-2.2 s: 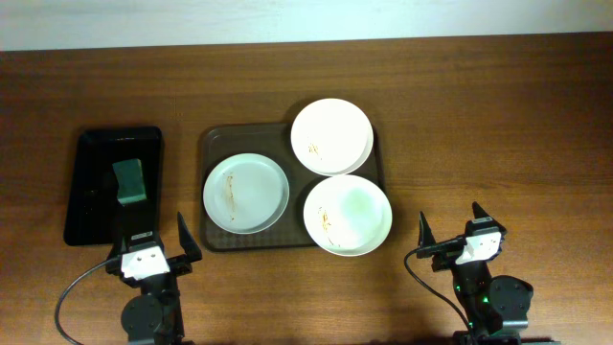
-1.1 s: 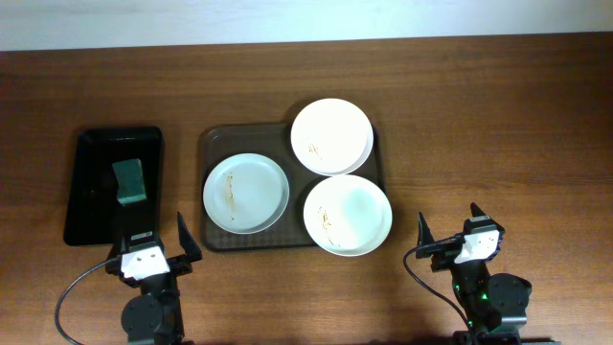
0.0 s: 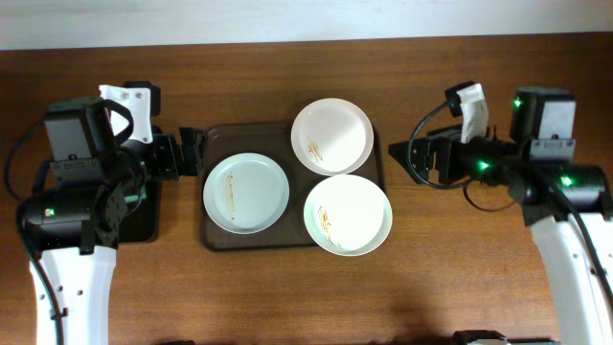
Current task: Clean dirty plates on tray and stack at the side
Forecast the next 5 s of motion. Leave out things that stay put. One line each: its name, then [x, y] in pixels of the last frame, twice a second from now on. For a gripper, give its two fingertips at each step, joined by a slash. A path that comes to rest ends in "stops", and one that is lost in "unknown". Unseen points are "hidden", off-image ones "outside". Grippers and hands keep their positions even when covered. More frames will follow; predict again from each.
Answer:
green sponge: [129, 181] [130, 183] [131, 185] [132, 177] [136, 169] hidden hidden hidden [253, 220] [252, 214] [252, 205]
pale blue plate: [246, 194] [246, 194] [246, 194] [246, 194] [245, 194] [246, 194] [249, 194] [252, 194] [255, 199] stops
robot's left gripper: [151, 134]/[203, 133] [102, 173]/[146, 161] [124, 186]/[141, 182] [118, 159]/[118, 159] [136, 150]/[136, 150] [138, 154]/[138, 154] [160, 167]/[160, 167] [248, 193]/[248, 193] [252, 196]/[252, 196] [225, 205]/[225, 205] [261, 213]/[261, 213]
robot's right gripper: [390, 148]/[425, 134] [298, 178]/[326, 171] [295, 179]/[322, 173] [288, 185]/[312, 179] [285, 186]/[296, 183] [284, 191]/[284, 191] [294, 187]/[294, 187] stops

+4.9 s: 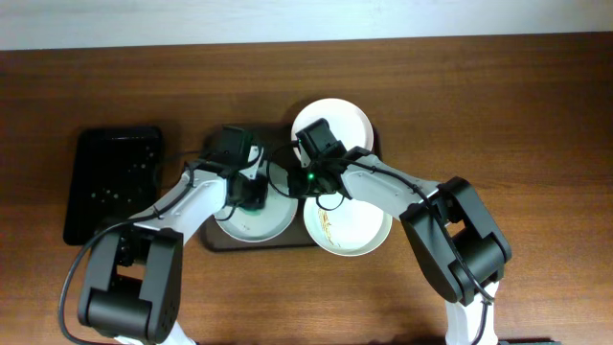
green sponge: [252, 205] hidden hidden hidden [250, 195] [238, 187] [231, 183] [228, 189] [199, 157] [185, 123] [186, 128]
pale blue plate: [256, 201] [256, 202] [256, 203] [256, 204] [253, 196] [252, 195] [251, 194] [251, 196] [266, 183] [284, 145] [267, 148]
robot's left gripper: [256, 197]/[256, 197] [240, 211]/[240, 211] [228, 162]/[228, 162] [230, 175]/[230, 175] [244, 177]/[244, 177] [233, 187]/[233, 187] [238, 167]/[238, 167] [234, 195]/[234, 195] [207, 115]/[207, 115] [191, 111]/[191, 111] [191, 111]/[191, 111]
robot's right gripper: [291, 187]/[291, 187] [289, 188]/[289, 188] [290, 186]/[291, 186] [291, 187]/[291, 187] [291, 186]/[291, 186] [290, 186]/[290, 186] [290, 186]/[290, 186] [290, 186]/[290, 186] [300, 188]/[300, 188] [318, 152]/[318, 152] [315, 141]/[315, 141]

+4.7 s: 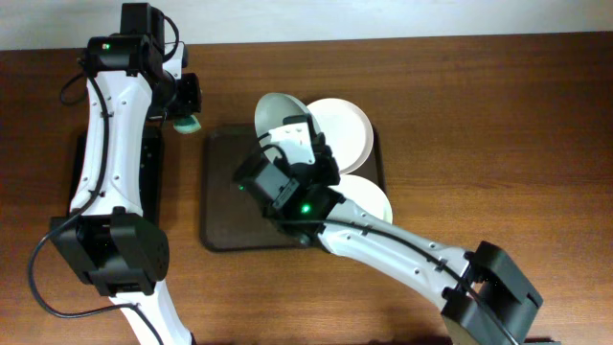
green sponge: [186, 124] [186, 131] [207, 156] [229, 174] [251, 191] hidden [262, 185] [239, 159] [208, 126] stops
pale blue plate: [285, 129] [255, 161] [248, 176] [250, 177] [254, 173] [253, 175] [253, 177] [264, 167] [282, 146] [292, 129] [279, 163]
robot's left gripper: [191, 111]/[191, 111] [191, 119]/[191, 119] [210, 144]/[210, 144] [241, 193]/[241, 193] [246, 188]/[246, 188] [235, 168]/[235, 168] [260, 186]/[260, 186] [222, 170]/[222, 170] [211, 113]/[211, 113] stops
robot's right gripper: [321, 136]/[321, 136] [296, 155]/[297, 155] [288, 171]/[288, 171] [292, 174]/[292, 174] [295, 173]/[295, 174] [294, 174]/[294, 174] [292, 175]/[292, 175] [292, 175]/[293, 175] [330, 137]/[330, 137] [312, 129]/[312, 129] [299, 141]/[299, 141]

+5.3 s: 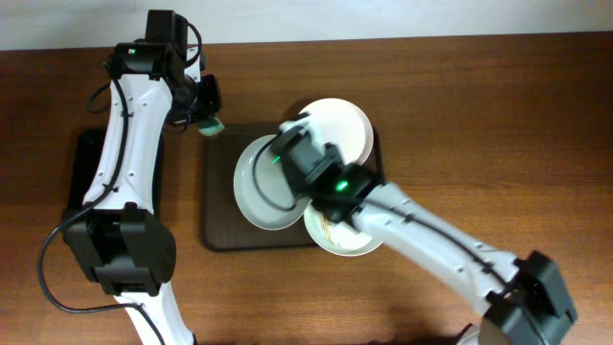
green sponge: [210, 126] [210, 127] [210, 129] [210, 130] [211, 130] [213, 130] [214, 129] [213, 135] [212, 142] [214, 155] [223, 182]
pale blue plate: [272, 182] [507, 137] [536, 151] [551, 170] [558, 178] stops
pale green plate: [348, 215] [348, 215] [348, 215] [348, 215] [346, 215] [344, 215] [341, 216] [314, 210] [282, 203] [261, 198] [261, 196]
robot's left gripper: [213, 113]/[213, 113] [213, 114]/[213, 114] [213, 115]/[213, 115] [213, 117]/[213, 117] [213, 117]/[213, 117] [218, 117]/[218, 117] [218, 117]/[218, 117] [209, 118]/[209, 118] [207, 125]/[207, 125] [231, 160]/[231, 160] [248, 193]/[248, 193]
robot's right gripper: [307, 158]/[308, 158] [554, 153]/[554, 153] [580, 205]/[587, 219] [460, 160]/[480, 175] [373, 214]/[392, 217] [384, 216]/[398, 217] [382, 218]/[383, 218] [322, 193]/[322, 193] [293, 202]/[309, 202] [303, 197]/[303, 197] [302, 197]/[302, 197]

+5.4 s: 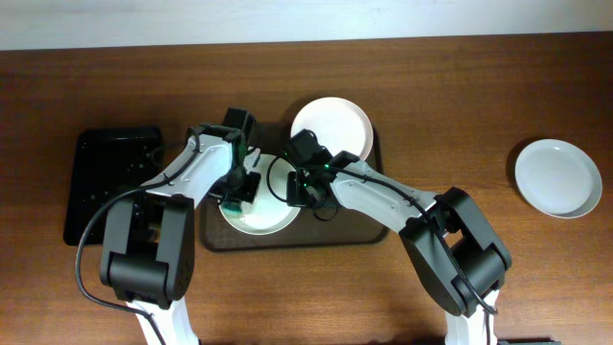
green sponge: [232, 205] [240, 185] hidden [241, 213] [240, 209] [238, 204] [236, 198] [245, 196] [235, 215] [256, 218] [249, 200]
pale green plate: [261, 195] [261, 195] [261, 197] [261, 197] [261, 196] [262, 194] [262, 192] [262, 192] [262, 196] [262, 197] [287, 184]
robot's left gripper: [239, 203]/[239, 203] [239, 178]/[239, 178] [242, 202]/[242, 202] [247, 208]/[247, 208] [249, 214]/[249, 214] [254, 211]/[254, 211] [241, 190]/[241, 190] [246, 192]/[246, 192] [235, 208]/[235, 208] [263, 212]/[263, 212] [226, 162]/[226, 162]

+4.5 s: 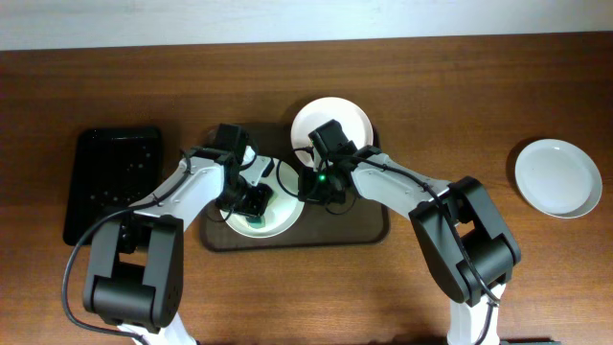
green sponge: [256, 218] [249, 200] [241, 182] [236, 168] stops
pale green plate: [262, 197] [287, 184] [311, 171] [343, 159] [409, 147] [474, 135] [516, 150] [553, 172] [560, 176] stops
pinkish white plate: [331, 135] [331, 135] [331, 135] [331, 135] [331, 135] [331, 135] [331, 135] [331, 135] [325, 147] [317, 161] [311, 172]
robot's left gripper: [263, 212]/[263, 212] [226, 162]/[226, 162] [221, 144]/[221, 144] [233, 155]/[233, 155] stops
robot's right gripper: [300, 197]/[300, 197] [300, 197]/[300, 197] [385, 175]/[385, 175] [363, 163]/[364, 163] [360, 177]/[360, 177] [456, 161]/[456, 161] [590, 213]/[591, 217] [421, 107]/[445, 116] [363, 126]/[375, 128] [353, 183]/[357, 184] [340, 159]/[350, 162]

